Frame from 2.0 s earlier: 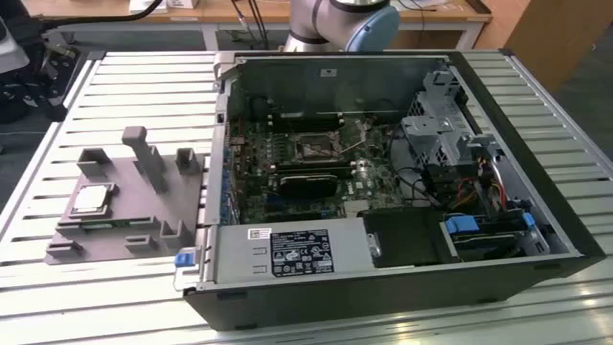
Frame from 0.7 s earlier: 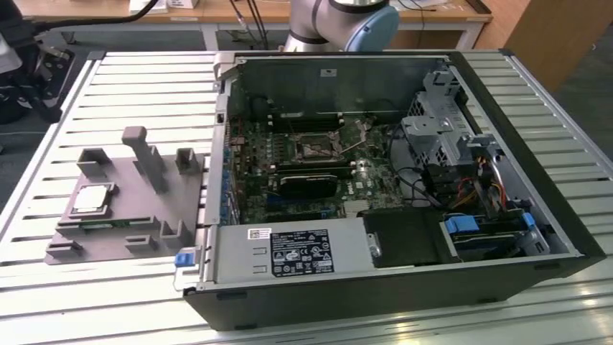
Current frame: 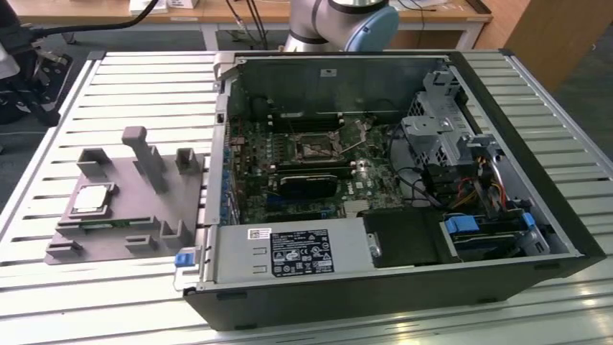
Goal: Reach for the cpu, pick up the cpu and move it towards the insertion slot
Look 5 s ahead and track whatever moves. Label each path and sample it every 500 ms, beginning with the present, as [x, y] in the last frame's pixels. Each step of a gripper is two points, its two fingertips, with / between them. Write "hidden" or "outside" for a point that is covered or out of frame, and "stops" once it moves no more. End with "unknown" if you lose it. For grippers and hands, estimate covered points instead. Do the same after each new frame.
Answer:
gripper: [54, 122]/[53, 122] [54, 125]/[54, 125] [61, 129]/[48, 130] [69, 133]/[39, 134] [73, 137]/[39, 139] [75, 142]/[41, 144] [78, 147]/[40, 149] [81, 152]/[41, 154] [86, 155]/[40, 158] [89, 160]/[43, 162] [91, 166]/[45, 168]

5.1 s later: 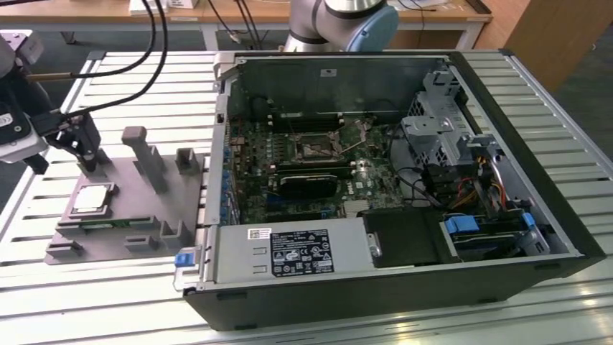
gripper: [91, 167]/[46, 169] [94, 171]/[50, 173] [96, 175]/[53, 177] [98, 179]/[55, 180] [101, 182]/[58, 184] [103, 186]/[61, 187] [105, 188]/[63, 190] [106, 191]/[65, 192] [107, 192]/[66, 194] [109, 195]/[68, 197] [110, 197]/[70, 198]

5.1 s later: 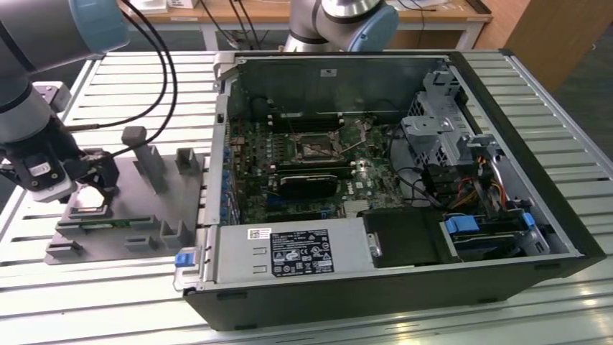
silver square CPU: [90, 198] [90, 198] [90, 198] [90, 198] [90, 198] [90, 198] [89, 198] [87, 195] [84, 193] [82, 190] [80, 188]
gripper: [110, 197]/[70, 199] [111, 198]/[72, 200] [109, 199]/[75, 201] [109, 199]/[74, 201] [109, 199]/[74, 200] [107, 199]/[78, 201] [106, 199]/[78, 201] [104, 197]/[76, 198] [101, 193]/[72, 195] [100, 191]/[70, 193] [98, 189]/[68, 191]

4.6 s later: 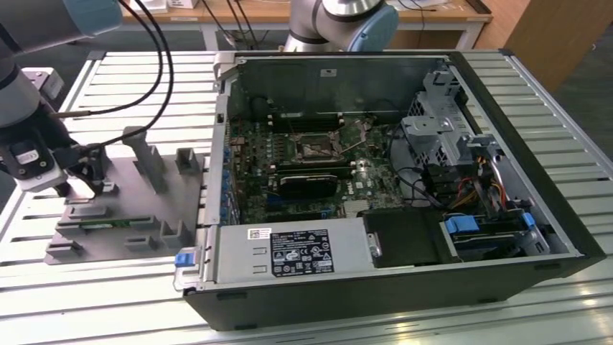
silver square CPU: [81, 190] [80, 188] [78, 186] [76, 184] [74, 182] [73, 180] [71, 178] [68, 176] [65, 173] stops
gripper: [99, 191]/[70, 192] [97, 189]/[68, 190] [96, 187]/[67, 189] [95, 186]/[65, 187] [94, 184]/[64, 186] [93, 183]/[62, 184] [91, 180]/[60, 182] [88, 177]/[57, 179] [86, 175]/[55, 176] stops

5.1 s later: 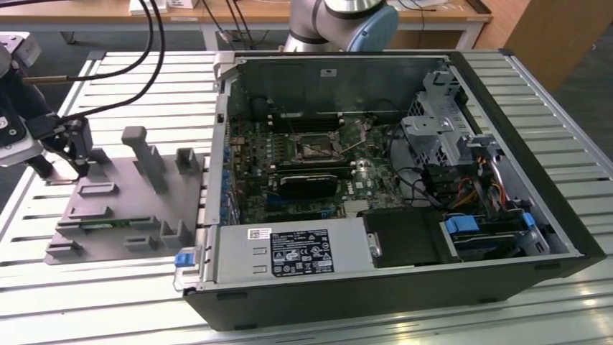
gripper: [84, 172]/[52, 173] [83, 171]/[51, 172] [82, 170]/[50, 171] [81, 169]/[49, 170] [80, 168]/[48, 169] [80, 167]/[47, 168] [79, 166]/[47, 168] stops

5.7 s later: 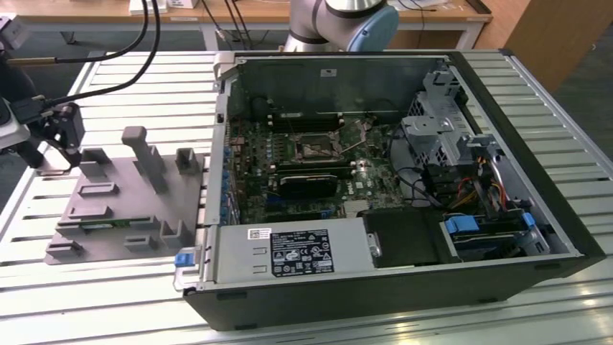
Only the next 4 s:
silver square CPU: [53, 160] [51, 159] [50, 157] [48, 155] [46, 153] [44, 150] [42, 148] [40, 145] [37, 143]
gripper: [76, 162]/[43, 163] [75, 161]/[42, 162] [74, 160]/[40, 161] [72, 158]/[39, 159] [70, 155]/[36, 156] [68, 153]/[34, 154] [66, 150]/[31, 151] [63, 147]/[28, 148] [61, 145]/[26, 146]

